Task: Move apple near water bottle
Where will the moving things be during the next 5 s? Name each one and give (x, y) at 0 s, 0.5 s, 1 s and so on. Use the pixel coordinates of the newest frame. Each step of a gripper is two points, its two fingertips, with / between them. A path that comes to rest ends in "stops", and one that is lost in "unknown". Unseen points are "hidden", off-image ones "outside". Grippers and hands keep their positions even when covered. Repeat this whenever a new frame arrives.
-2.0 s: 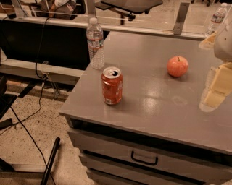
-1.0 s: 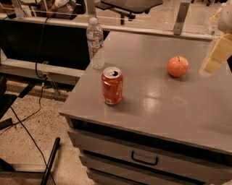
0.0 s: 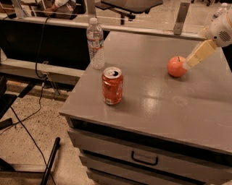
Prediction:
robot gripper with yellow fingers: (186, 66)/(199, 34) (182, 71)/(195, 43) (182, 77)/(194, 52) (183, 78)/(188, 64) (183, 83)/(191, 62) (182, 85)/(195, 55) (177, 80)/(192, 51) (174, 76)/(188, 50) (173, 75)/(184, 54) (172, 73)/(179, 57) (171, 73)/(178, 58)

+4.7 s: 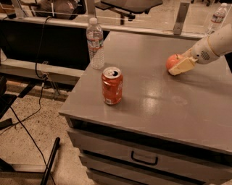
red apple: (176, 64) (176, 64) (175, 64) (172, 54) (167, 47) (159, 45) (146, 49) (138, 51) (132, 53) (128, 53) (124, 54)
robot gripper with yellow fingers: (171, 73)/(178, 58) (171, 73)/(178, 58) (170, 73)/(177, 58) (166, 63)/(174, 48) (162, 57)/(169, 41) (155, 55)/(162, 39) (142, 59)/(149, 43) (134, 61)/(141, 45) (128, 63)/(134, 47) (125, 63)/(130, 48) (121, 64)/(127, 48)

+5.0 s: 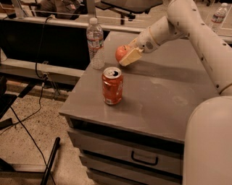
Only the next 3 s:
red apple: (124, 54) (121, 54) (119, 55) (117, 56) (115, 57) stops
robot gripper with yellow fingers: (121, 64)/(127, 48) (118, 64)/(124, 48) (116, 65)/(121, 48) (115, 66)/(119, 49) (113, 67)/(117, 51) (114, 68)/(118, 49) (117, 71)/(119, 44)

